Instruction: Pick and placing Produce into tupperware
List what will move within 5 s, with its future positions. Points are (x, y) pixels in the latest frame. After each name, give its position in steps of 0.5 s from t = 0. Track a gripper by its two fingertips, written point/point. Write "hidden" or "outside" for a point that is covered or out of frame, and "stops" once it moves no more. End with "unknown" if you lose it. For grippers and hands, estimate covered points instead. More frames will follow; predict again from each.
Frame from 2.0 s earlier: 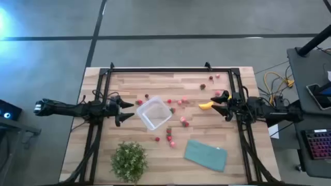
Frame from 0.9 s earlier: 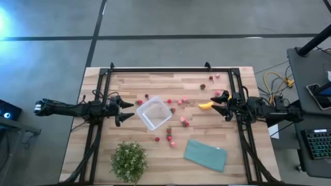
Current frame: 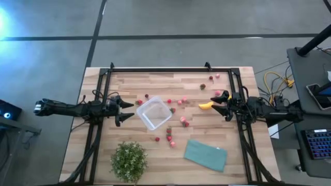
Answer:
robot's right gripper: (211, 105)/(211, 99) (211, 105)/(211, 99) (211, 105)/(211, 99) (212, 105)/(211, 99) (212, 105)/(211, 99) (212, 105)/(211, 99) (212, 104)/(211, 98) (212, 104)/(211, 98) (211, 101)/(212, 95) (217, 88)/(216, 88) (222, 91)/(221, 85)

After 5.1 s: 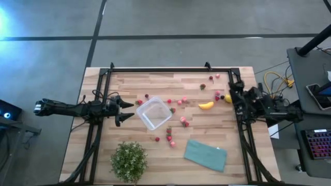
robot's right gripper: (230, 90)/(229, 82) (228, 94)/(229, 84) (224, 70)/(231, 65) (221, 80)/(228, 77) (218, 74)/(225, 70) (209, 73)/(216, 70) (213, 98)/(221, 94) (208, 97)/(217, 95) (222, 91)/(229, 98) (221, 95)/(227, 102) (217, 93)/(223, 99)

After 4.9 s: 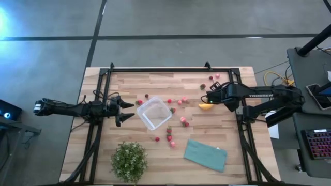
robot's right gripper: (218, 91)/(224, 97) (211, 93)/(216, 99) (207, 90)/(212, 97) (214, 91)/(215, 99) (218, 92)/(218, 101) (225, 101)/(225, 109) (230, 99)/(229, 106) (229, 98)/(227, 105) (230, 92)/(230, 99) stops

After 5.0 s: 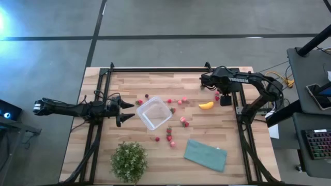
yellow lemon: hidden (228, 99) (228, 99) (228, 99) (228, 99) (228, 99) hidden hidden hidden (201, 91) (181, 99)
robot's right gripper: (229, 91)/(229, 98) (231, 95)/(230, 103) (230, 96)/(229, 103) (230, 98)/(228, 105) (229, 99)/(229, 105) (229, 99)/(229, 105) (227, 98)/(228, 103) (221, 94)/(222, 99) (215, 87)/(219, 92) (198, 87)/(203, 90) (176, 96)/(181, 97)

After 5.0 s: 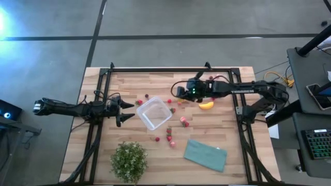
yellow lemon: (181, 99) (161, 106) hidden hidden (147, 118) stops
robot's right gripper: (176, 96)/(181, 97) (157, 104)/(161, 104) (150, 110)/(155, 107) (149, 110)/(157, 107) (147, 104)/(157, 105) (146, 105)/(156, 110) (145, 115)/(154, 117) (143, 116)/(151, 114) (138, 110)/(147, 111) (155, 105)/(163, 99) (181, 88)/(187, 84)

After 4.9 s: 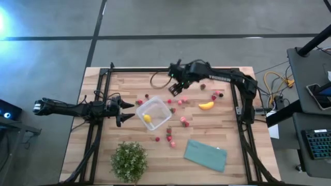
robot's right gripper: (178, 90)/(183, 86) (201, 90)/(208, 86) (209, 81)/(217, 86) (218, 74)/(220, 82) (216, 72)/(218, 79) (218, 74)/(220, 80) (216, 74)/(219, 80) (217, 74)/(221, 80) (218, 75)/(220, 79) (217, 76)/(219, 78) (197, 74)/(200, 75)

